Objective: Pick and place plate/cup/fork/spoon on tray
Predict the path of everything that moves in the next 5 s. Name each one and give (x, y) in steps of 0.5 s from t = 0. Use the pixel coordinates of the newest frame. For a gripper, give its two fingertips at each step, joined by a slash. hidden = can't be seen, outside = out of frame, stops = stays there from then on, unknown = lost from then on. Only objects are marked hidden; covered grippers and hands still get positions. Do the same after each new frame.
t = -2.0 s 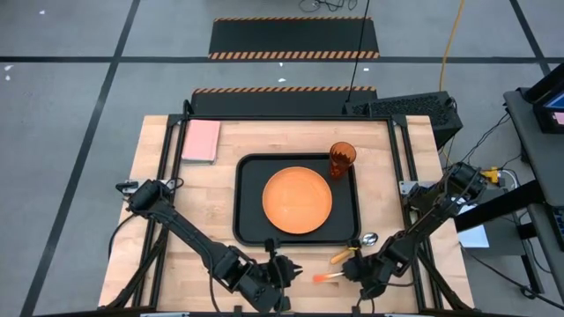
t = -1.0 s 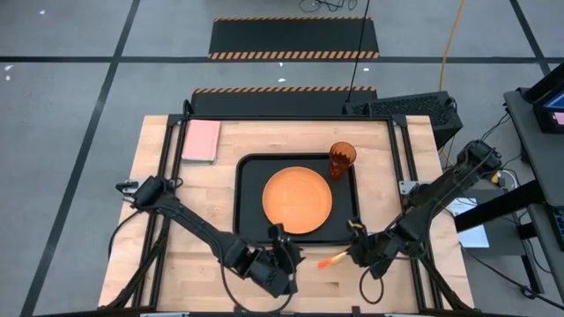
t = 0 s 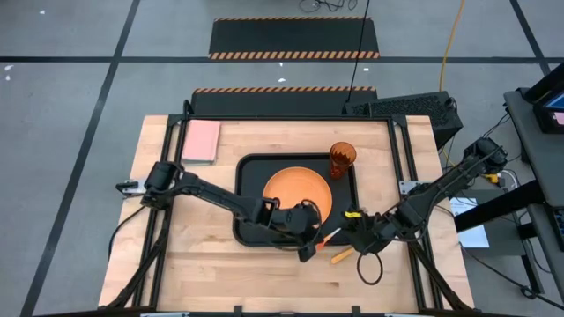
fork with orange handle: (335, 232) (332, 229) (330, 226) (329, 226) (318, 220) (307, 213) (296, 207) (300, 200) (309, 198) (317, 200) (324, 202)
robot's left gripper: (321, 237)/(323, 243) (320, 234)/(322, 240) (320, 233)/(322, 238) (319, 236)/(319, 237) (312, 232)/(312, 233) (305, 224)/(305, 224) (283, 219)/(283, 219) (294, 216)/(294, 216) (308, 213)/(308, 213) (317, 215)/(317, 216) (329, 218)/(330, 218)
robot's right gripper: (340, 227)/(340, 227) (336, 224)/(336, 224) (332, 222)/(332, 222) (332, 221)/(332, 221) (329, 224)/(328, 218) (326, 227)/(328, 215) (333, 235)/(335, 223) (334, 228)/(337, 217) (335, 223)/(339, 211) (335, 222)/(339, 211) (331, 214)/(336, 203)

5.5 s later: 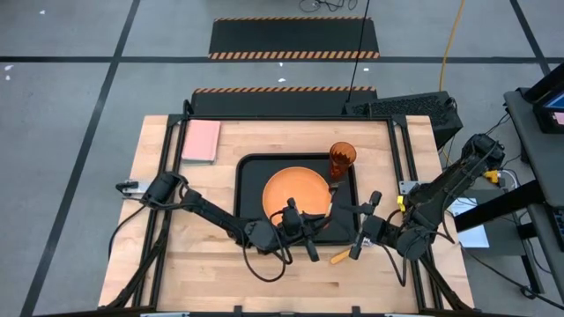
fork with orange handle: (330, 205) (330, 203) (330, 203) (332, 205) (333, 205) (333, 206) (333, 205) (333, 203) (334, 199) (339, 192) (337, 202)
robot's left gripper: (332, 216)/(332, 217) (331, 215)/(331, 215) (331, 215)/(331, 215) (331, 216)/(332, 216) (332, 216)/(332, 217) (332, 217)/(332, 217) (333, 214)/(333, 215) (332, 212)/(332, 213) (330, 205)/(331, 206) (324, 205)/(328, 214) (304, 194)/(307, 204)
robot's right gripper: (332, 216)/(337, 205) (332, 216)/(337, 204) (332, 216)/(337, 204) (332, 216)/(337, 205) (331, 219)/(335, 208) (330, 216)/(334, 204) (326, 213)/(330, 202) (326, 208)/(330, 197) (328, 194)/(328, 194) (335, 188)/(336, 188) (335, 199)/(335, 199)

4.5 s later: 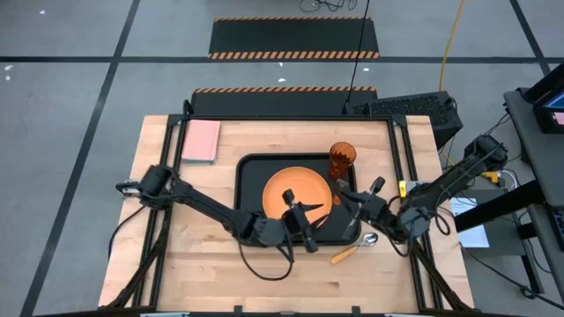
fork with orange handle: (339, 192) (337, 202) (339, 202) (338, 205) (338, 205) (338, 205) (338, 205) (337, 204) (331, 203) stops
robot's left gripper: (324, 205)/(328, 214) (304, 194)/(307, 204) (291, 212)/(292, 223) (278, 224)/(274, 236) (274, 218)/(269, 229) (271, 214)/(266, 225) (266, 209)/(261, 220) (260, 208)/(255, 220) (266, 210)/(262, 222) (269, 215)/(264, 227) (268, 216)/(263, 228)
robot's right gripper: (335, 188)/(336, 188) (335, 199)/(335, 199) (336, 198)/(336, 198) (334, 202)/(334, 202) (335, 202)/(335, 202) (335, 202)/(335, 202) (335, 202)/(335, 202) (333, 202)/(333, 202) (327, 200)/(327, 200) stops

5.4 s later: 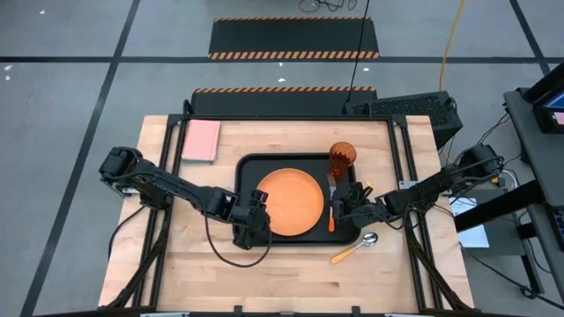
robot's left gripper: (268, 216)/(264, 228) (269, 216)/(264, 228) (269, 216)/(264, 228) (270, 215)/(267, 228) (272, 216)/(268, 228) (272, 216)/(268, 228) (276, 215)/(272, 228) (273, 211)/(269, 224) (270, 205)/(268, 217) (261, 197)/(261, 210) (262, 206)/(262, 219)
robot's right gripper: (327, 202)/(328, 202) (329, 202)/(332, 202) (326, 202)/(329, 201) (334, 212)/(337, 211) (332, 216)/(336, 215) (334, 215)/(334, 215) (328, 211)/(328, 211) (326, 208)/(328, 208) (325, 206)/(329, 206) (336, 199)/(337, 198) (329, 209)/(329, 209)

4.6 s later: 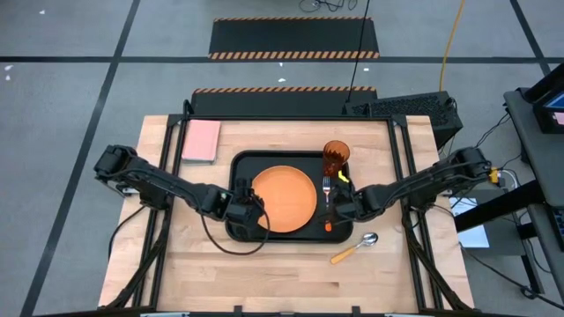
robot's left gripper: (259, 198)/(259, 210) (264, 208)/(263, 221) (262, 227)/(263, 241) (261, 260)/(262, 275) (262, 259)/(263, 274) (263, 266)/(263, 280) (266, 286)/(267, 300) (292, 249)/(297, 261) (296, 247)/(299, 260) (296, 255)/(298, 269) (297, 255)/(298, 270)
robot's right gripper: (336, 199)/(336, 199) (329, 217)/(329, 217) (344, 250)/(344, 250) (356, 253)/(357, 251) (355, 252)/(356, 246) (346, 263)/(350, 261) (346, 256)/(350, 255) (349, 252)/(353, 252) (356, 251)/(361, 251) (350, 248)/(355, 249) (353, 241)/(358, 242)

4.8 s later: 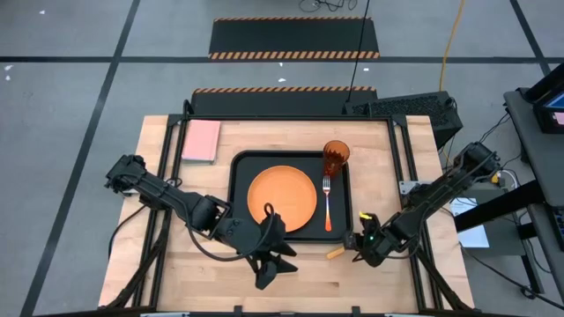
spoon with wooden handle: (352, 246) (352, 246) (352, 246) (356, 250) (361, 254) (361, 254) (365, 259) stops
robot's left gripper: (297, 256)/(297, 270) (298, 252)/(299, 267) (299, 249)/(300, 264) (300, 249)/(300, 264) (291, 247)/(290, 262) (281, 240)/(280, 255) (283, 232)/(283, 247) (283, 232)/(283, 247) (282, 235)/(282, 249) (283, 233)/(283, 248) (285, 229)/(285, 243)
robot's right gripper: (350, 247)/(355, 247) (354, 237)/(359, 237) (354, 238)/(359, 238) (360, 246)/(365, 245) (360, 253)/(365, 253) (359, 250)/(364, 250) (361, 254)/(366, 254) (369, 262)/(374, 261) (371, 262)/(377, 262) (368, 255)/(373, 255) (373, 254)/(374, 254)

